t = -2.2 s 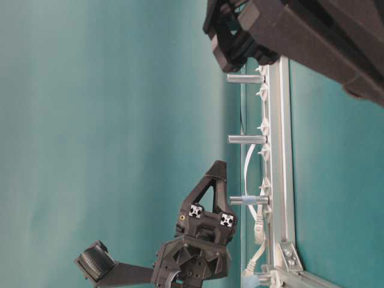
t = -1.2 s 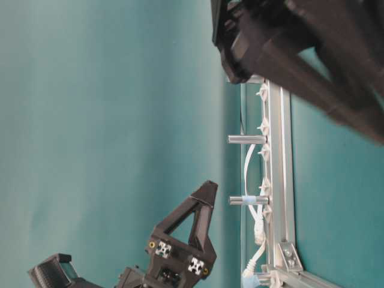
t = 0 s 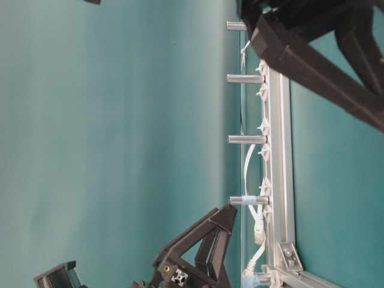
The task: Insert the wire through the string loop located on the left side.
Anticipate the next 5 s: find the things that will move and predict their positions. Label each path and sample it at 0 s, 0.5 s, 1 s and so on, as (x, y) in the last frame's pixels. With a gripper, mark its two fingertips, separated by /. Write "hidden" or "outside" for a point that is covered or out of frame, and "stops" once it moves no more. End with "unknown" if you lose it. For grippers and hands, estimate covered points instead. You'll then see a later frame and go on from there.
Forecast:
left gripper: (233, 206)/(218, 209) (235, 206)/(218, 209) (238, 212)/(220, 212) (242, 217)/(224, 215) (247, 220)/(228, 218) (248, 221)/(230, 219) (247, 223)/(228, 220) (246, 224)/(228, 222) (247, 224)/(229, 222) (248, 224)/(229, 222) (251, 226)/(231, 222)

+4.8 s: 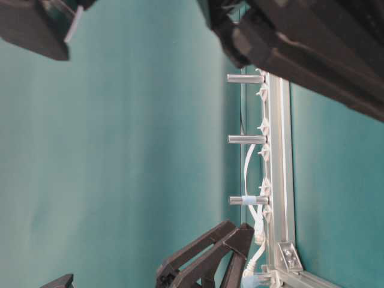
black USB wire: hidden (381, 198) (365, 165) (378, 172) (377, 163) (376, 161) (376, 161) (376, 161) (376, 159) (378, 188) (383, 235)
left gripper: (250, 226)/(231, 222) (251, 226)/(232, 221) (252, 226)/(233, 221) (255, 229)/(236, 224) (259, 231)/(238, 226) (259, 232)/(238, 226) (260, 232)/(239, 226) (260, 232)/(239, 226) (263, 235)/(242, 228) (268, 239)/(247, 231) outside
right gripper: outside (383, 129)/(383, 123) (372, 145)/(379, 138) (383, 135)/(383, 130) (382, 137)/(383, 132) (380, 138)/(383, 132) (380, 138)/(383, 132) (380, 138)/(383, 132) (379, 140)/(383, 135) (380, 162)/(383, 157) (383, 208)/(383, 202)

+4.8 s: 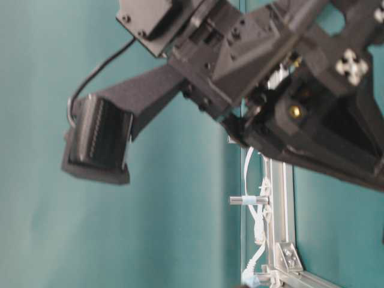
right gripper: (383, 191)/(383, 185) (383, 235)/(383, 229) (383, 270)/(383, 264) outside outside outside outside outside outside outside outside

